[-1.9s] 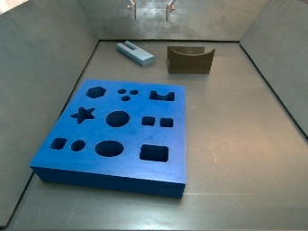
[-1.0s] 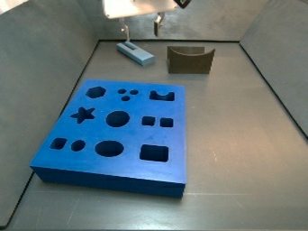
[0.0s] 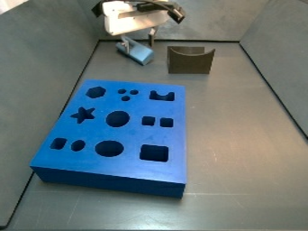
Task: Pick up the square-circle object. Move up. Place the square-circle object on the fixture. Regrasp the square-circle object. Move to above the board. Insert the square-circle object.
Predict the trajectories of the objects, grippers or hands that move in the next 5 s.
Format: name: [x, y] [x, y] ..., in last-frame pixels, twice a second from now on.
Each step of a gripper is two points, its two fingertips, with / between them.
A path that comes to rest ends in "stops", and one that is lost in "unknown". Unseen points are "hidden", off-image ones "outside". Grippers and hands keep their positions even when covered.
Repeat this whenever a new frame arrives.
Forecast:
light blue square-circle peg: [135, 51] [136, 52] [137, 53] [137, 53] [137, 44] [137, 35] [137, 26] hidden hidden hidden hidden
gripper: [149, 48]/[129, 54] [146, 51]/[127, 58] [141, 53]/[132, 56] [141, 54]/[132, 57] [141, 52]/[132, 55] [141, 41]/[132, 44] [141, 27]/[132, 30] [140, 9]/[130, 11] outside outside outside

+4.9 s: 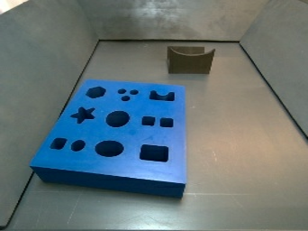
light blue square-circle peg: hidden hidden [189, 1] [192, 6] [195, 15] [193, 37] [192, 51] stops
gripper: outside outside [197, 5]/[182, 7] [205, 6]/[190, 7] [201, 26]/[187, 26] [199, 50]/[186, 50] [199, 56]/[186, 55] [210, 46]/[180, 45] [214, 23]/[183, 23] [207, 19]/[175, 18] [192, 18]/[159, 17]

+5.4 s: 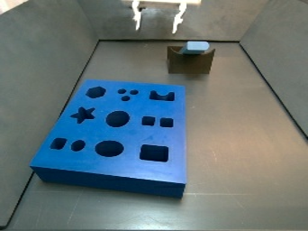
gripper: [174, 34]/[143, 31] [165, 52]/[136, 45] [163, 55]/[141, 41] [160, 56]/[147, 35] [156, 56]/[152, 28] [151, 57]/[153, 27] [151, 57]/[152, 27] [158, 56]/[158, 26] [169, 56]/[168, 26] [177, 56]/[176, 26] [183, 56]/[181, 27]

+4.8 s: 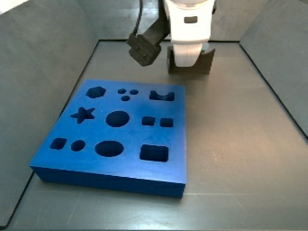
light blue square-circle peg: [192, 51] hidden [192, 51] [192, 50] [194, 49] [197, 41] [218, 22] [223, 2] [180, 1] [137, 1] [140, 2]
gripper: [180, 56]/[179, 26] [186, 56]/[184, 27] [190, 56]/[188, 27] [193, 57]/[192, 27] [195, 57]/[193, 27] [197, 50]/[196, 33] [221, 26]/[220, 11] outside outside outside outside

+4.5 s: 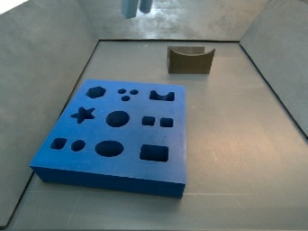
light blue square-circle peg: [137, 1] [140, 2] [143, 4] [144, 5] [142, 9] [141, 12] [138, 29] [115, 34] [95, 48] [78, 68] [61, 87]
gripper: outside outside outside outside outside outside [153, 1]/outside [123, 6]/outside [94, 43]/[99, 30] [58, 88]/[72, 71] [39, 92]/[56, 74]

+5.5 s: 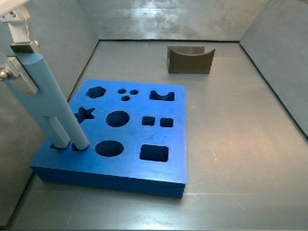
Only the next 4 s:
light blue square-circle peg: [47, 102] [47, 107] [53, 103] [51, 102] [45, 105] [46, 106] [46, 111] [43, 120] [44, 127]
blue board with shaped holes: [115, 134] [115, 134] [115, 134] [115, 134] [115, 134] [115, 134] [113, 136] [109, 138] [107, 141]
gripper: [29, 95]/[46, 75] [31, 99]/[48, 80] [40, 93]/[55, 76] [38, 91]/[53, 74] [29, 95]/[46, 78] [32, 93]/[49, 76] [34, 102]/[50, 85] [30, 114]/[48, 96] [31, 122]/[50, 104]

